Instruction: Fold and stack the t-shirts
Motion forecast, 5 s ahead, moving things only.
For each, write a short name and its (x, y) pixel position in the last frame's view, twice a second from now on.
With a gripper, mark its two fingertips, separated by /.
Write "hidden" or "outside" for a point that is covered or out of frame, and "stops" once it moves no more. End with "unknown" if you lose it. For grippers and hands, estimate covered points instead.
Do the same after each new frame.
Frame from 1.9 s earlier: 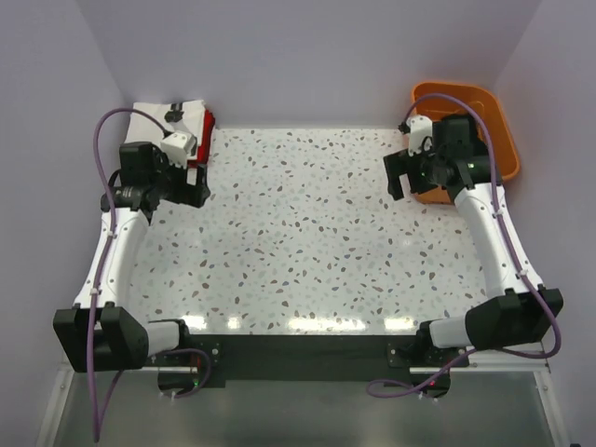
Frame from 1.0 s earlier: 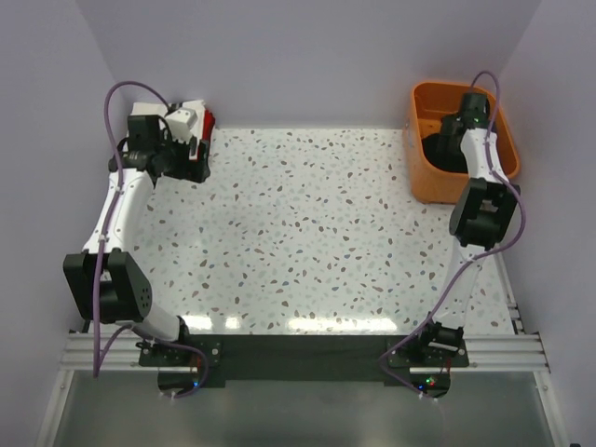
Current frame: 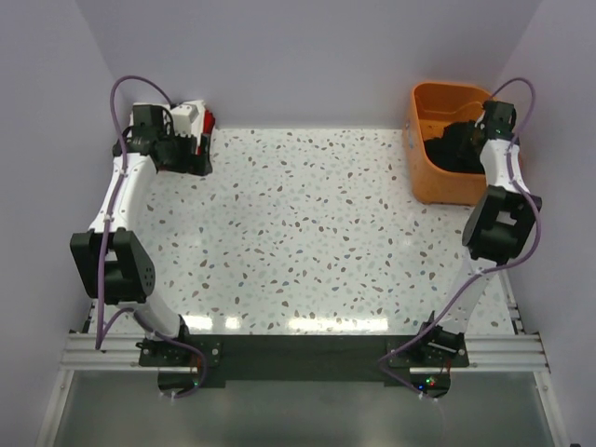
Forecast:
black t-shirt: (457, 148) (451, 121) (348, 182) (263, 233) (263, 234) (263, 234) (268, 239) (293, 256) stops
robot's left gripper: (183, 165)/(211, 170) (182, 165)/(211, 171) (167, 154)/(194, 159) (186, 193)/(208, 207) (207, 209)/(226, 222) (214, 170)/(233, 179) (210, 193)/(210, 193) (193, 260)/(196, 264) (185, 207)/(199, 216) (178, 207)/(199, 213) (184, 217)/(204, 218)
robot's right gripper: (461, 156)/(463, 157) (470, 105)/(472, 106) (360, 92)/(377, 84) (334, 194)/(356, 183) (308, 201)/(327, 195) (292, 197)/(298, 194) (324, 204)/(324, 204) (380, 257)/(381, 255) (358, 195)/(369, 184) (332, 203)/(341, 187) (337, 201)/(340, 193)

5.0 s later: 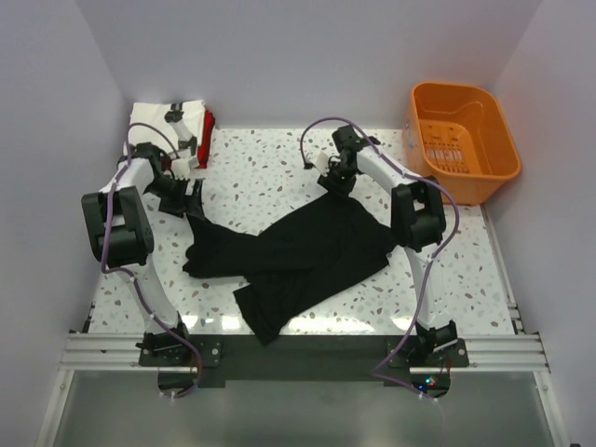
black t-shirt: (294, 257) (298, 255) (289, 224) (285, 244) (284, 249) (284, 249) (283, 247) (281, 245) (281, 245) (278, 234) (274, 221)
robot's left gripper: (184, 216)/(204, 218) (199, 207)/(199, 207) (192, 162)/(192, 162) (195, 196)/(195, 196) (197, 193)/(197, 193) (198, 193)/(198, 193) (200, 188)/(200, 188) (205, 179)/(205, 179) stops
robot's right gripper: (337, 200)/(340, 194) (348, 202)/(348, 202) (375, 182)/(375, 182) (370, 227)/(372, 224) (365, 215)/(371, 205) (371, 256)/(372, 241) (373, 265)/(376, 247) (372, 266)/(374, 249) (372, 253)/(374, 241) (373, 251)/(374, 243) (375, 243)/(375, 243)

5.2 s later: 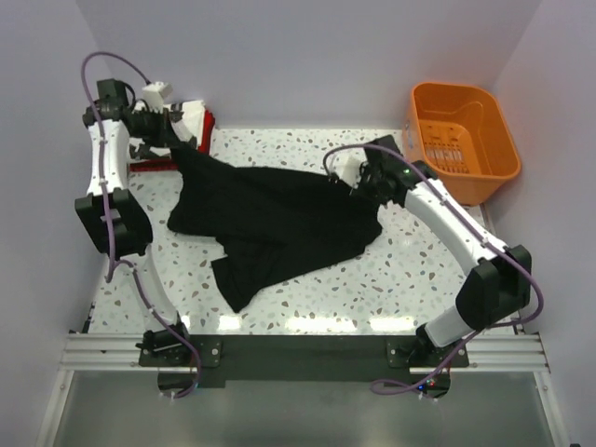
black t-shirt: (272, 215) (277, 134) (278, 119) (327, 175) (304, 147) (284, 130) (275, 223) (297, 283) (290, 266) (282, 246) (283, 246)
robot's left gripper: (182, 144)/(182, 144) (125, 41)/(125, 41) (110, 52)/(110, 52) (201, 132)/(201, 132) (152, 71)/(152, 71) (21, 65)/(21, 65) (37, 88)/(37, 88) (198, 210)/(198, 210) (194, 168)/(194, 168) (197, 170)/(197, 170) (201, 177)/(201, 177)
robot's right gripper: (376, 192)/(376, 192) (413, 90)/(413, 90) (438, 54)/(439, 54) (455, 65)/(455, 64) (458, 54)/(458, 54) (536, 73)/(536, 73) (502, 56)/(503, 56) (372, 184)/(372, 184) (363, 156)/(363, 156) (362, 148)/(362, 148) (361, 150)/(361, 150)

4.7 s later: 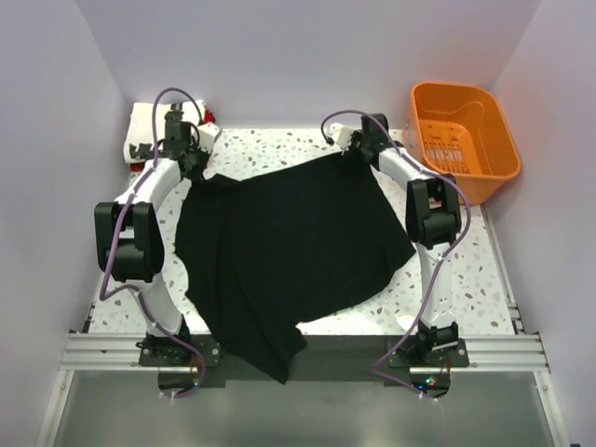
black t-shirt: (282, 246) (284, 246) (295, 257) (295, 263) (294, 264) (289, 258) (278, 245) (272, 237) stops
robot's left gripper: (199, 174)/(199, 174) (204, 178)/(204, 178) (243, 226)/(243, 226) (238, 250)/(243, 258) (182, 227)/(193, 232) (180, 236)/(189, 239) (176, 225)/(176, 225) (166, 181)/(178, 186) (208, 206)/(220, 220) (215, 231)/(216, 232) (214, 221)/(219, 233)
robot's right gripper: (360, 149)/(360, 149) (365, 150)/(365, 149) (379, 155)/(379, 155) (387, 187)/(387, 187) (388, 185)/(388, 185) (386, 188)/(386, 188) (383, 188)/(383, 188) (376, 181)/(376, 181) (376, 185)/(376, 185) stops

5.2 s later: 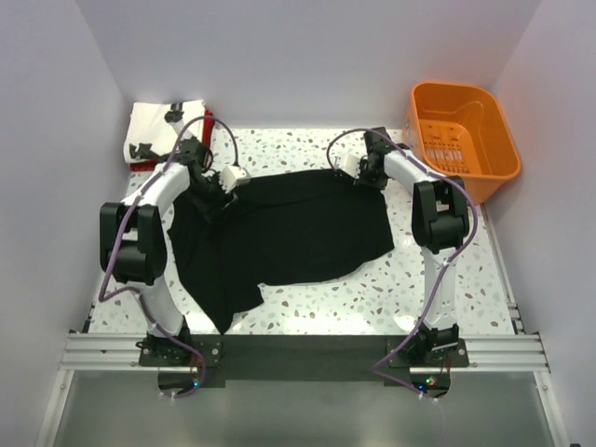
robot's left gripper: (217, 210)/(224, 222) (230, 207)/(231, 208) (239, 227)/(241, 232) (228, 226)/(234, 239) (212, 236)/(217, 249) (210, 242)/(212, 245) (217, 241)/(217, 241) (218, 239)/(222, 248) (182, 207)/(190, 211) (254, 205)/(261, 215) (261, 206)/(268, 214)
robot's right gripper: (375, 186)/(375, 186) (375, 186)/(375, 186) (375, 186)/(375, 186) (376, 186)/(376, 186) (376, 186)/(376, 186) (376, 186)/(377, 186) (377, 186)/(377, 186) (376, 189)/(377, 186) (374, 174)/(377, 161) (379, 190)/(381, 182) (385, 187)/(386, 180)

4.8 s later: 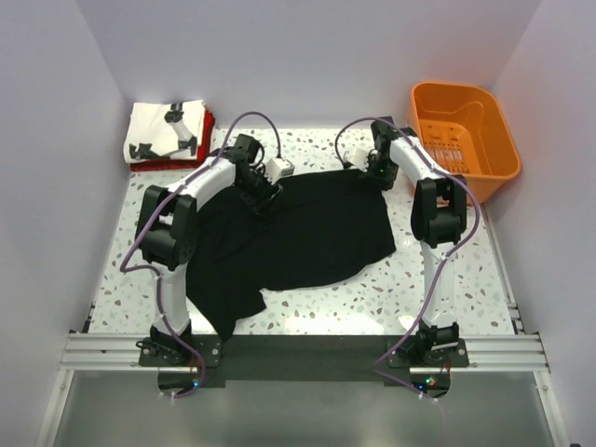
robot's left gripper: (261, 205)/(269, 215) (262, 209)/(263, 211) (260, 205)/(260, 205) (252, 216)/(252, 216) (252, 222)/(253, 223) (254, 220)/(254, 220) (254, 217)/(254, 217) (251, 206)/(251, 206) (246, 199)/(246, 199) (244, 202)/(244, 202) (238, 205)/(244, 212)
robot's right gripper: (384, 190)/(386, 181) (385, 181)/(385, 181) (385, 181)/(385, 181) (389, 184)/(389, 184) (382, 190)/(383, 183) (379, 198)/(380, 192) (379, 191)/(379, 191) (380, 178)/(380, 178) (384, 172)/(384, 172) (386, 192)/(386, 192) (383, 201)/(384, 187)

